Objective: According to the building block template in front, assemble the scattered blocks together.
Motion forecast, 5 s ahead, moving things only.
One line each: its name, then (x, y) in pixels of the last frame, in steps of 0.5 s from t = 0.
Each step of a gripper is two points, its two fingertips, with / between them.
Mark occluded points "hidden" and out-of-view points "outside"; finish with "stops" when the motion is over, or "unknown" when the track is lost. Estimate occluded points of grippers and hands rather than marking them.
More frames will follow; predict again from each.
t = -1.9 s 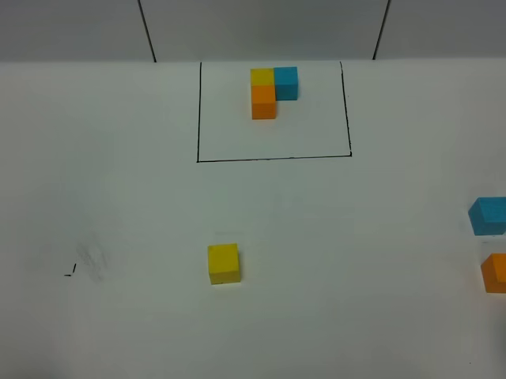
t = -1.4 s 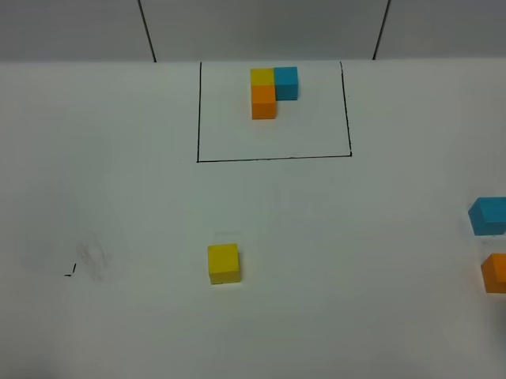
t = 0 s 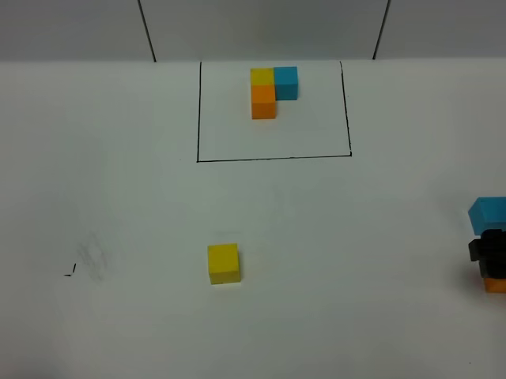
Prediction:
orange cube: (498, 273) (498, 273) (498, 273) (498, 273) (498, 273) (504, 258) hidden hidden (496, 253) (457, 258) (424, 271)
black robot gripper: (487, 272)/(504, 265) (476, 275)/(504, 268) (471, 280)/(504, 272) (482, 279)/(504, 273) (482, 279)/(504, 273) (491, 264)/(504, 259) (503, 250)/(504, 245) (503, 250)/(504, 246) (483, 258)/(502, 254) (441, 262)/(477, 258) (408, 274)/(444, 270)

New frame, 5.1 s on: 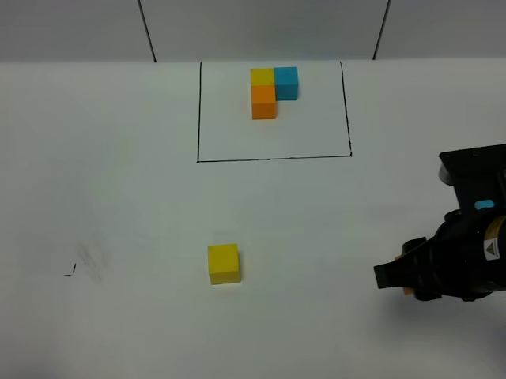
orange cube: (417, 274) hidden hidden hidden hidden hidden hidden hidden (226, 295) (223, 297) (219, 298)
black robot gripper: (400, 276)/(436, 272) (355, 294)/(391, 289) (279, 298)/(315, 292) (220, 302)/(256, 295) (196, 298)/(232, 291) (198, 299)/(235, 293) (190, 299)/(226, 293) (185, 288)/(221, 284) (198, 294)/(236, 290) (202, 302)/(240, 298) (199, 303)/(237, 299)

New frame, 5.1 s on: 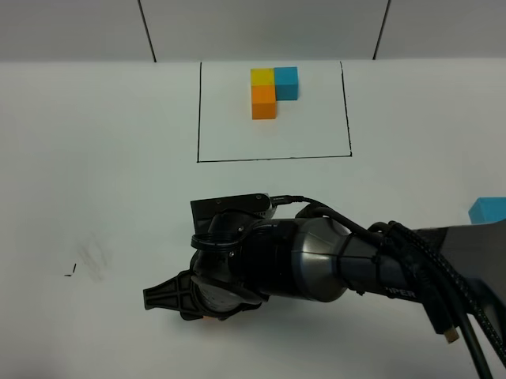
orange cube: (217, 298) (215, 296) (214, 296) (215, 296) (218, 297) (222, 296) (226, 295) stops
black robot gripper: (198, 302)/(236, 298) (196, 301)/(233, 298) (195, 301)/(232, 297) (196, 301)/(234, 298) (199, 301)/(236, 298) (203, 301)/(240, 297) (207, 300)/(244, 296) stops

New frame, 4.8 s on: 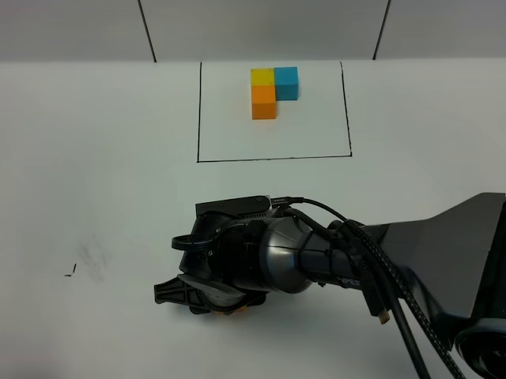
black robot gripper: (210, 300)/(247, 295) (210, 300)/(247, 295) (210, 300)/(247, 295) (205, 301)/(254, 294) (194, 302)/(264, 292) (190, 303)/(261, 293) (184, 298)/(257, 287) (182, 285)/(257, 275) (187, 275)/(264, 266) (237, 254)/(314, 246) (296, 232)/(372, 225)

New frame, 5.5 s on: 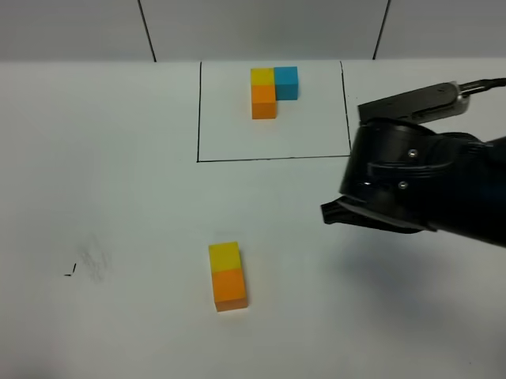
blue cube: hidden hidden hidden (489, 216) (489, 216) (489, 216) (489, 216) hidden hidden (476, 197) (459, 212)
black robot gripper: (352, 211)/(428, 204) (387, 216)/(456, 209) (422, 222)/(484, 213) (450, 227)/(504, 217) (451, 228)/(504, 217) (452, 230)/(504, 217) (456, 231)/(504, 217) (470, 228)/(504, 217) (466, 223)/(502, 212) (463, 214)/(497, 200) (452, 226)/(476, 207)

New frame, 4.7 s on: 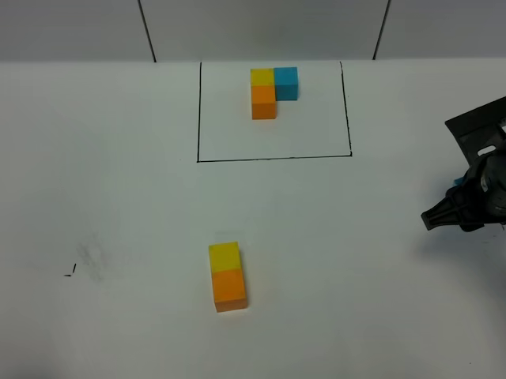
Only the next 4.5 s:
blue cube: (476, 197) (450, 220) (424, 243) (395, 239) (361, 221) (316, 233) (289, 248) (283, 257) (272, 247) (263, 241)
black robot gripper: (462, 210)/(496, 196) (447, 235)/(464, 213) (431, 259)/(433, 230) (408, 255)/(402, 222) (375, 237)/(368, 204) (329, 249)/(323, 215) (302, 263)/(295, 230) (298, 269)/(288, 238) (286, 260)/(277, 228) (277, 255)/(268, 223)

